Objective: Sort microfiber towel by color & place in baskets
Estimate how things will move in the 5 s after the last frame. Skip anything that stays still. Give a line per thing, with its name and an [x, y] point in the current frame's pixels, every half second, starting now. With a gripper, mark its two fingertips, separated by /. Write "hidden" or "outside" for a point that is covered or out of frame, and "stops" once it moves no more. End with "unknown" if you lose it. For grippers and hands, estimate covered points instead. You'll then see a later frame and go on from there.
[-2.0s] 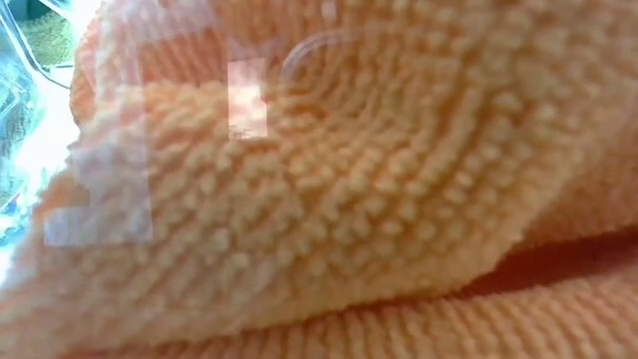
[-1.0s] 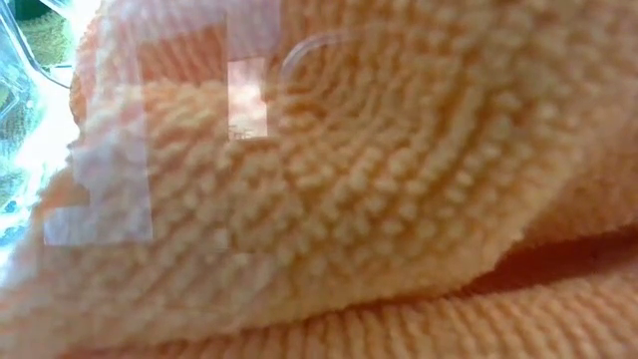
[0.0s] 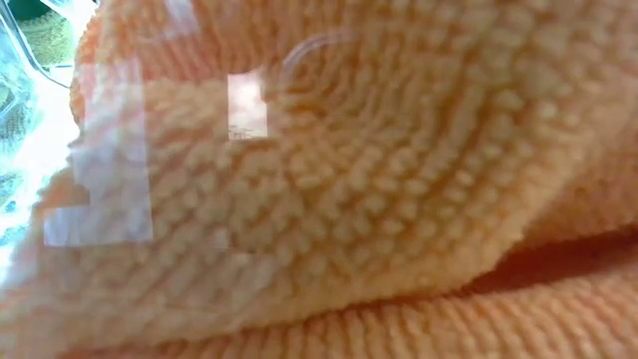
orange microfiber towel: [344, 184] [344, 184] [367, 189] [392, 195] [400, 195] [416, 194] [422, 193] [426, 193] stops
clear plastic basket: [324, 179] [324, 179] [331, 179] [342, 179] [349, 179] [361, 179] [369, 179] [377, 179] [384, 179] stops
black robot gripper: outside outside outside outside outside [304, 115]/[324, 98] [308, 103]/[328, 83] [313, 109]/[331, 92] [319, 120]/[334, 108] [319, 120]/[331, 110] [324, 85]/[332, 78]

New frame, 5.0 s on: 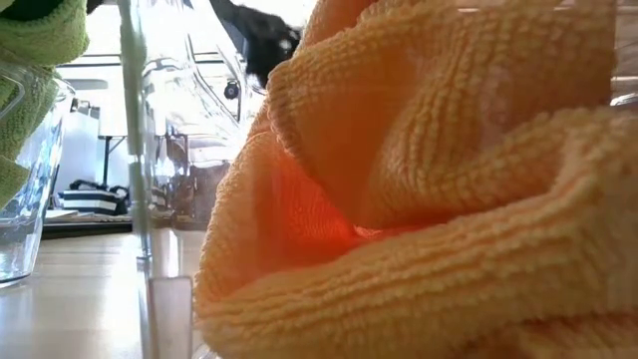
green microfiber towel: hidden [324, 65] [260, 61] [212, 58] [112, 68] [98, 70] [68, 122] stops
black robot gripper: [324, 85]/[332, 78] [307, 18]/[315, 14] outside outside outside outside outside outside outside outside outside

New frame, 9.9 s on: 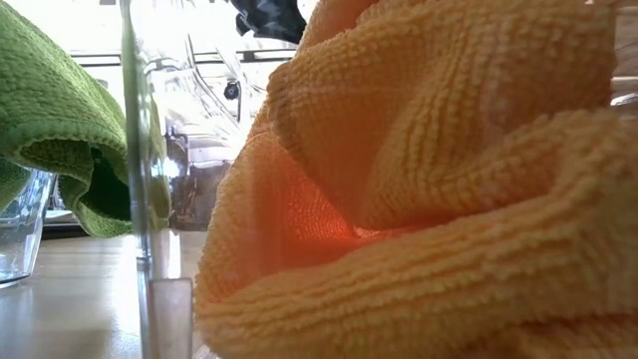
black robot gripper: [314, 51]/[322, 40] [309, 57]/[317, 46] [308, 59]/[316, 48] [306, 61]/[314, 50] [306, 61]/[314, 50] [306, 62]/[314, 51] [305, 63]/[313, 52] [303, 63]/[311, 52] [300, 63]/[308, 53] [288, 64]/[296, 54] [283, 71]/[292, 60]

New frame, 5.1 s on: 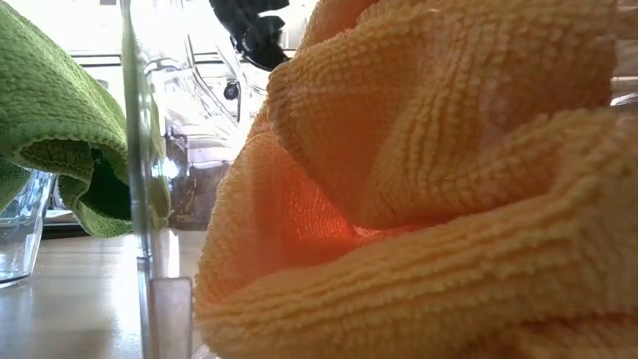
black robot gripper: [283, 73]/[292, 62] [283, 73]/[292, 62] [290, 74]/[300, 61] [296, 75]/[307, 61] [303, 76]/[315, 60] [294, 92]/[314, 73] [284, 104]/[306, 88] [284, 105]/[304, 90] stops

